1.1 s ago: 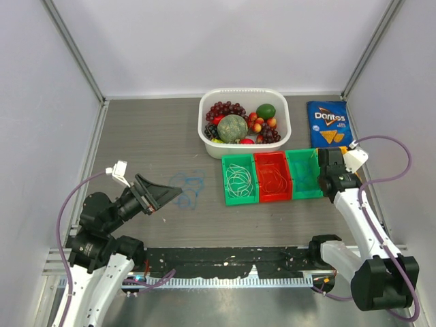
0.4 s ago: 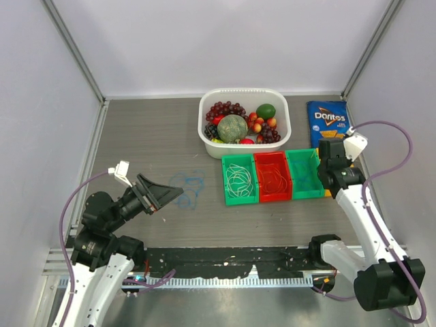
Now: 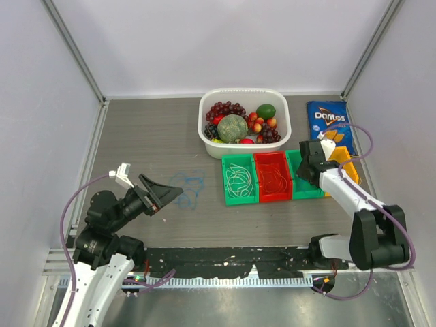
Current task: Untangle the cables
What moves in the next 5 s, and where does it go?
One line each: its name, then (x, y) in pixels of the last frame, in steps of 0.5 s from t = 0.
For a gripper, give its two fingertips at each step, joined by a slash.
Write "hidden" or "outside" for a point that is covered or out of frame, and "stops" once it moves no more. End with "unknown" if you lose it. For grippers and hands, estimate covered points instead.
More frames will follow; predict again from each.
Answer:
thin blue cable: (187, 185) (187, 185) (187, 185) (186, 187) (183, 185) (167, 162) (160, 142) (177, 123) (276, 122) (304, 169) (303, 171)
thin blue cable: (189, 191) (189, 191) (189, 191) (188, 196) (188, 202) (189, 208) (193, 213) (198, 217) stops
robot's left gripper: (174, 196)/(181, 188) (175, 206)/(185, 194) (171, 209)/(180, 199) (167, 205)/(177, 194) (169, 185)/(174, 181) (171, 175)/(173, 180) (189, 173)/(189, 173) (189, 194)/(193, 188) (181, 192)/(186, 185) stops
robot's right gripper: (305, 175)/(305, 175) (291, 158)/(307, 163) (206, 189)/(216, 185) (187, 208)/(189, 207) (177, 181)/(178, 180) (173, 161)/(173, 161) (159, 147)/(159, 147) (175, 116)/(176, 116) (284, 115)/(284, 115) (309, 149)/(310, 149) (308, 156)/(309, 156)

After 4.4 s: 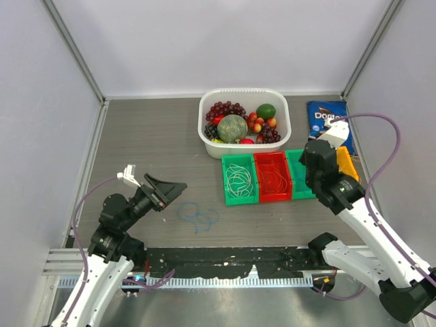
thin blue cable: (198, 217) (198, 217) (198, 217) (198, 217) (198, 217) (198, 217) (197, 216) (204, 209) (272, 148) (303, 174) (304, 176)
robot's left gripper: (180, 191)/(185, 184) (178, 194)/(184, 187) (175, 201)/(183, 189) (175, 209)/(185, 195) (165, 205)/(174, 192) (146, 201)/(154, 189) (149, 202)/(157, 190) (151, 201)/(159, 189) (153, 201)/(161, 189) stops
robot's right gripper: (311, 145)/(311, 145) (308, 154)/(308, 154) (305, 173)/(305, 173) (294, 161)/(308, 166) (213, 196)/(226, 187) (204, 232)/(215, 217) (198, 221)/(203, 215) (204, 205)/(204, 205) (276, 144)/(276, 144) (313, 158)/(313, 158) (301, 165)/(315, 170)

